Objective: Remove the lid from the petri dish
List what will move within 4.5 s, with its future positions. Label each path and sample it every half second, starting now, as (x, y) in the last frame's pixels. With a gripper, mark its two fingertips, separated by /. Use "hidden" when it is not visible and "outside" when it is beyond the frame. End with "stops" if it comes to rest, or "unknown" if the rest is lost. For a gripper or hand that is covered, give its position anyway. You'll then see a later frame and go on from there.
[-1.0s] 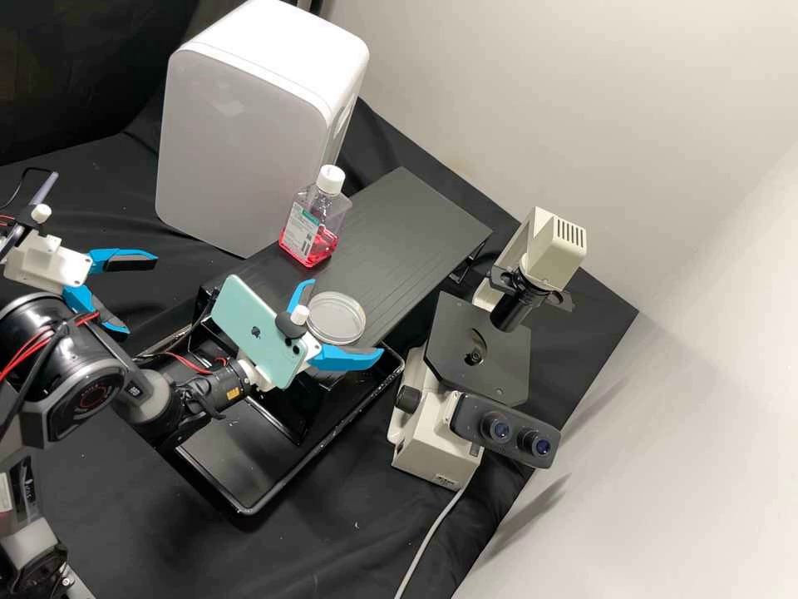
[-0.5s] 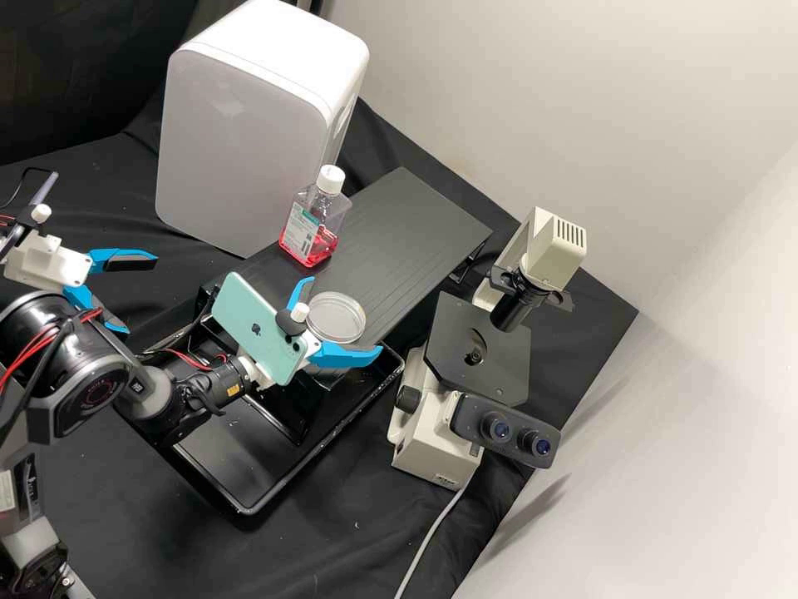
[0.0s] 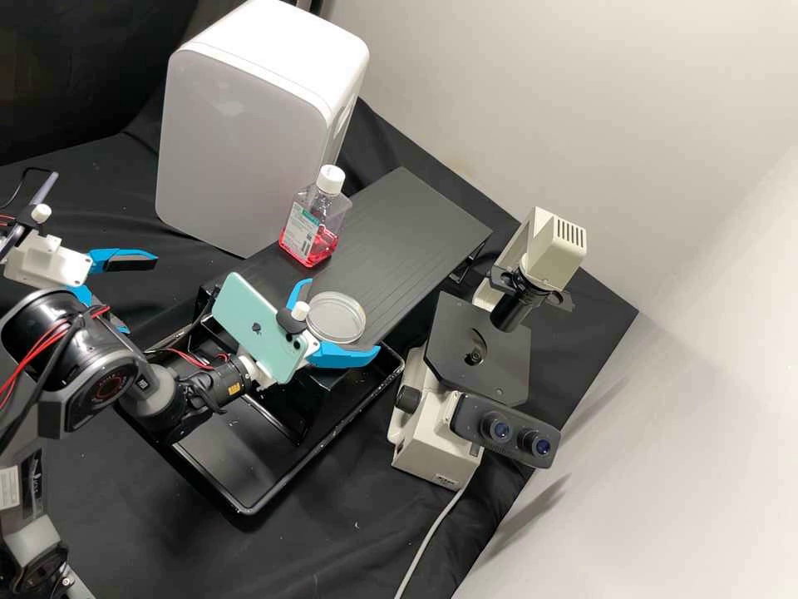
clear petri dish lid: (335, 317) (339, 318) (342, 319) (346, 321) (346, 316) (340, 309) (328, 301) (317, 292) (311, 289) (310, 289)
robot's left gripper: (117, 328)/(149, 260) (117, 328)/(149, 260) (116, 329)/(149, 261) (117, 328)/(149, 260) (118, 326)/(149, 259) (119, 326)/(149, 258) (119, 326)/(149, 258) (119, 326)/(149, 258) (128, 317)/(147, 243) (128, 307)/(136, 224)
robot's right gripper: (368, 341)/(323, 293) (368, 341)/(323, 293) (371, 344)/(326, 295) (373, 335)/(326, 285) (349, 306)/(298, 260) (339, 305)/(288, 261) (339, 307)/(287, 264) (344, 320)/(274, 261) (348, 330)/(278, 268) (314, 359)/(241, 293)

